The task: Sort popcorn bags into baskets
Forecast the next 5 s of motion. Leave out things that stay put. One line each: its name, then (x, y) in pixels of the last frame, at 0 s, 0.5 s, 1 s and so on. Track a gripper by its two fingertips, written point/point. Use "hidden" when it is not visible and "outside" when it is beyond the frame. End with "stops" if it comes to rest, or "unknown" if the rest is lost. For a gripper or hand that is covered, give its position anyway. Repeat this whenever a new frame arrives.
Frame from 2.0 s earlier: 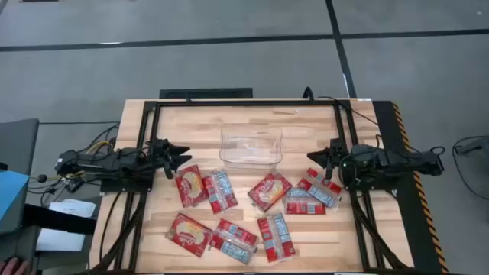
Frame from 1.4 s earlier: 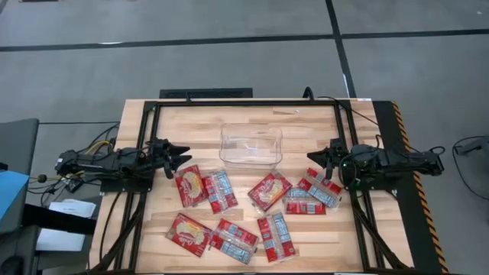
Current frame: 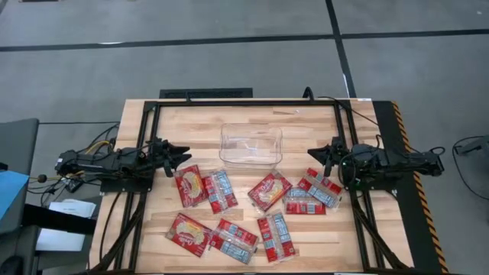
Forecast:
red popcorn bag: (320, 188) (320, 188) (320, 188) (320, 188) (320, 188) (320, 188) (320, 187) (319, 186) (319, 186) (319, 186) (322, 175)
red popcorn bag: (305, 201) (305, 201) (305, 201) (305, 201) (305, 201) (305, 201) (305, 201) (305, 201) (305, 201) (305, 201) (316, 199)
robot's left gripper: (190, 147)/(191, 154) (185, 137)/(183, 138) (181, 132)/(179, 132) (184, 137)/(181, 137) (185, 138)/(183, 139) (186, 139)/(184, 139) (186, 139)/(184, 139) (187, 141)/(186, 142) stops
robot's right gripper: (307, 151)/(308, 150) (309, 151)/(309, 150) (317, 157)/(318, 156) (325, 189)/(328, 182) (326, 198)/(331, 186) (331, 209)/(336, 196) (332, 205)/(339, 193) (331, 204)/(336, 191) (325, 209)/(327, 195) (326, 202)/(328, 189) (333, 189)/(337, 182)

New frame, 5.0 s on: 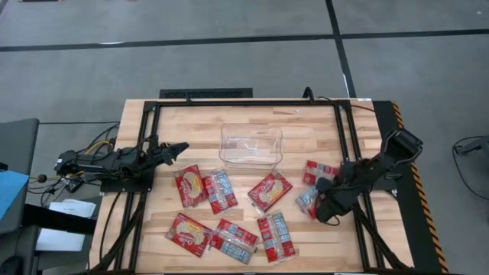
red popcorn bag: (322, 175) (314, 173) (296, 154) (252, 135) (250, 144) (249, 150) stops
red popcorn bag: (316, 199) (314, 201) (314, 201) (314, 201) (314, 201) (314, 201) (314, 201) (314, 201) (314, 201) (308, 202) (292, 204)
robot's left gripper: (187, 142)/(188, 144) (187, 143)/(188, 143) (188, 143)/(188, 143) (189, 145)/(188, 146) (188, 145)/(188, 145) (189, 145)/(188, 146) (190, 148)/(189, 148) (191, 153)/(190, 153) (192, 160)/(187, 159) (191, 169)/(186, 167) (198, 177)/(196, 177)
robot's right gripper: (333, 189)/(337, 182) (325, 187)/(325, 186) (315, 166)/(315, 166) (269, 146)/(269, 146) (263, 152)/(263, 152) (262, 150)/(262, 144) (272, 167)/(272, 155) (313, 198)/(319, 186) (324, 206)/(335, 202) (313, 210)/(324, 206) (286, 204)/(295, 200)

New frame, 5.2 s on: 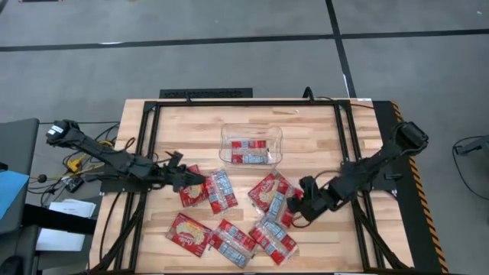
red popcorn bag: (286, 205) (285, 204) (284, 204) (282, 204) (280, 205) (278, 204) stops
robot's left gripper: (207, 177)/(206, 180) (231, 192)/(234, 196) (259, 206)/(264, 212) (273, 210)/(279, 216) (273, 208)/(278, 213) (263, 209)/(270, 214) (268, 203)/(274, 208) (272, 202)/(274, 204) (272, 204)/(272, 204) (268, 204)/(268, 204) (267, 204)/(267, 204)
robot's right gripper: (289, 205)/(299, 202) (289, 208)/(299, 208) (287, 207)/(297, 206) (285, 205)/(295, 205) (284, 203)/(293, 203) (281, 203)/(290, 202) (281, 203)/(290, 202) (281, 203)/(290, 202) (281, 203)/(290, 202) (279, 207)/(288, 206) (277, 207)/(281, 206)

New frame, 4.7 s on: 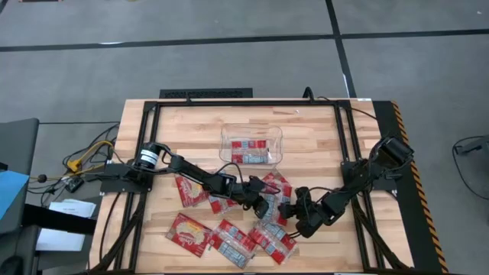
red popcorn bag: (275, 205) (276, 206) (277, 201) (266, 150) (251, 140) (251, 145) (251, 149) stops
robot's left gripper: (267, 204)/(267, 204) (267, 208)/(267, 208) (250, 203)/(250, 203) (222, 168)/(222, 168) (208, 160)/(208, 160) (207, 161)/(207, 161) (204, 166)/(205, 170) (227, 189)/(227, 190) (252, 202)/(252, 202) (257, 200)/(257, 200) (253, 205)/(253, 205)
robot's right gripper: (276, 206)/(284, 206) (278, 208)/(278, 208) (281, 204)/(281, 204) (272, 150)/(273, 150) (256, 139)/(256, 138) (255, 147)/(254, 145) (258, 149)/(255, 137) (280, 177)/(282, 166) (285, 183)/(290, 176) (288, 181)/(296, 175) (285, 184)/(296, 177)

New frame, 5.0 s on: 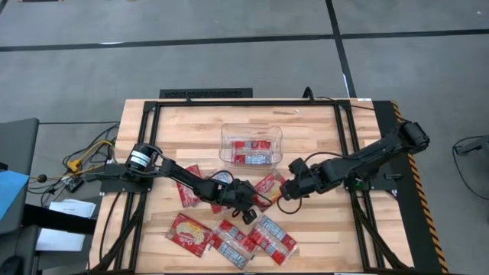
red popcorn bag with logo: (267, 190) (268, 191) (268, 191) (268, 192) (270, 192) (265, 174) (254, 147) (253, 148) (249, 150) stops
robot's left gripper: (253, 205)/(253, 205) (251, 207)/(251, 207) (251, 207)/(251, 207) (251, 207)/(251, 207) (251, 207)/(251, 207) (238, 190)/(239, 190) (215, 152)/(215, 152) (216, 152)/(216, 152) (216, 157)/(216, 157) (226, 186)/(226, 186) (258, 232)/(258, 232)
robot's right gripper: (285, 184)/(296, 177) (282, 185)/(291, 177) (281, 186)/(288, 178) (276, 191)/(281, 184) (278, 191)/(278, 191) (275, 184)/(275, 184) (263, 143)/(263, 143) (259, 147)/(260, 147) (260, 146)/(266, 144) (289, 192)/(293, 186) (301, 235)/(305, 232)

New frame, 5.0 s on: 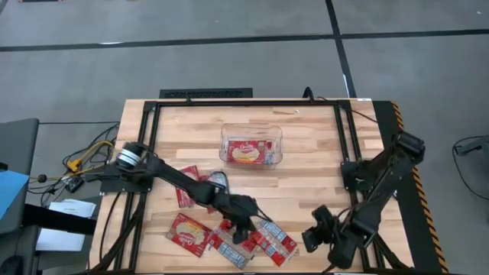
red popcorn bag: (274, 241) (275, 239) (275, 238) (275, 240) (269, 210) (261, 173) (249, 153) (243, 152) stops
robot's left gripper: (258, 232)/(258, 232) (255, 234)/(255, 234) (253, 231)/(253, 231) (255, 228)/(255, 228) (252, 228)/(252, 228) (224, 198)/(224, 198) (203, 164)/(203, 164) (201, 166)/(201, 166) (201, 167)/(201, 167) (200, 168)/(200, 168) (185, 185)/(185, 185)
robot's right gripper: (301, 235)/(305, 232) (295, 242)/(299, 240) (286, 236)/(295, 229) (272, 243)/(280, 233) (276, 237)/(276, 236) (269, 187)/(269, 187) (253, 141)/(253, 140) (252, 141)/(252, 140) (251, 155)/(249, 148) (247, 168)/(245, 158) (243, 194)/(243, 186)

